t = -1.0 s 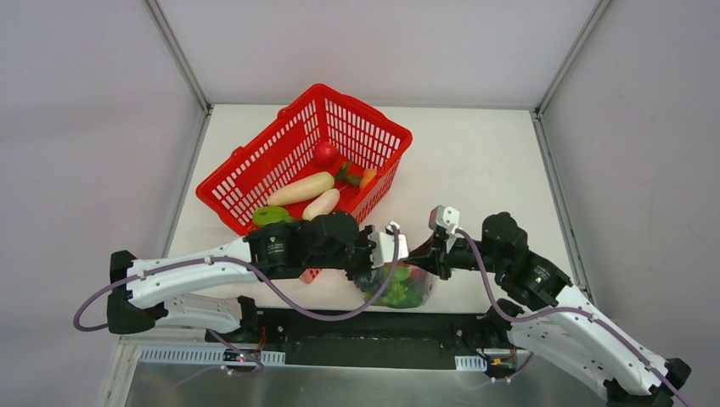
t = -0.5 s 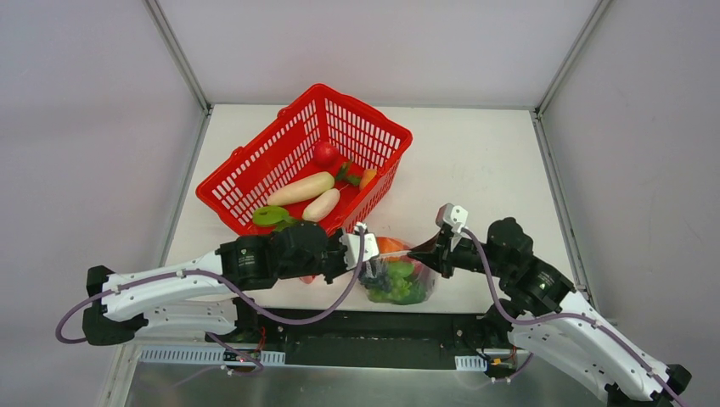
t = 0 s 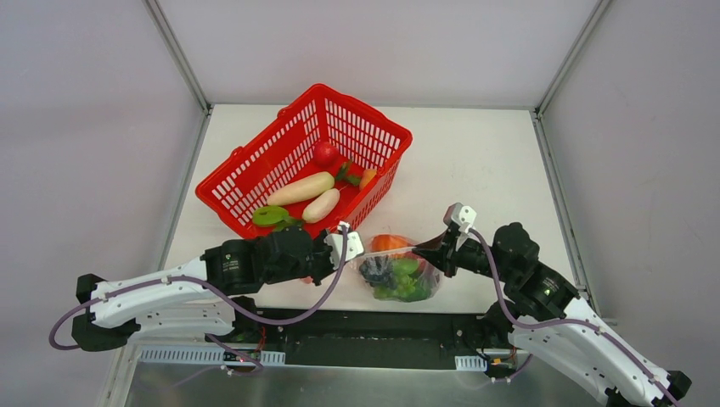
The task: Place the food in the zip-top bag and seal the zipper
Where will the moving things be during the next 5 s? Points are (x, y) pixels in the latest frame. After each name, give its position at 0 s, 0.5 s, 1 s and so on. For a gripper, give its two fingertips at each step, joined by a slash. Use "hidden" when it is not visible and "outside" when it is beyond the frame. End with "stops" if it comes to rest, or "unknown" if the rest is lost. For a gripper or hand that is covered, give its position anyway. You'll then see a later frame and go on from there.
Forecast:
polka-dot zip-top bag of food: (397, 271) (410, 248) (414, 234) (406, 256) stops
red plastic basket: (304, 174) (300, 173) (298, 172) (298, 172) (298, 172) (298, 172) (298, 172) (298, 172) (286, 156) (276, 139) (276, 139)
red tomato: (325, 153) (324, 152) (324, 152) (324, 152) (324, 152) (324, 152) (324, 152) (324, 152) (323, 143) (322, 134) (322, 134)
long white radish: (302, 189) (298, 186) (297, 186) (297, 186) (297, 186) (297, 186) (297, 186) (297, 185) (286, 176) (278, 165) (278, 165)
green vegetable: (270, 215) (265, 211) (263, 210) (263, 210) (263, 210) (263, 210) (263, 210) (263, 210) (252, 191) (245, 169) (245, 169)
orange carrot: (367, 180) (363, 180) (362, 180) (362, 180) (362, 180) (362, 180) (362, 180) (362, 180) (354, 180) (347, 174) (347, 174)
robot's left gripper: (347, 257)/(347, 257) (348, 241)/(361, 269) (350, 236)/(366, 269) (354, 236)/(370, 271) (365, 239)/(380, 274) (366, 238)/(382, 273) (346, 211)/(372, 240) (344, 226)/(362, 256) (308, 213)/(338, 228) (307, 204)/(337, 215) (276, 203)/(306, 212)
robot's right gripper: (414, 248)/(414, 248) (421, 234)/(421, 234) (424, 225)/(426, 223) (406, 250)/(420, 235) (404, 246)/(426, 237) (425, 224)/(456, 221) (460, 205)/(491, 212) (448, 204)/(478, 209) (440, 207)/(472, 210) (437, 207)/(469, 211) (456, 193)/(486, 205)

